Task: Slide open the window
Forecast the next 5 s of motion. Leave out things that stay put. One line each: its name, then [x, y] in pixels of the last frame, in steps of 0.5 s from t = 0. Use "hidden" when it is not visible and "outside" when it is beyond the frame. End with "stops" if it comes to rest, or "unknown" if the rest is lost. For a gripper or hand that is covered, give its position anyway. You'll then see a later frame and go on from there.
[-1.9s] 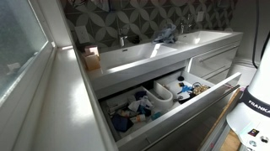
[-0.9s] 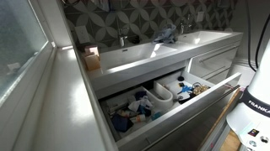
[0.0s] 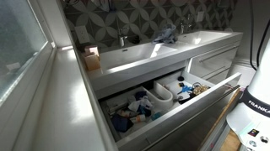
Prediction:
white-framed sliding window: [22, 52] [21, 53] [21, 54] [20, 56] [19, 58] [18, 61] stops

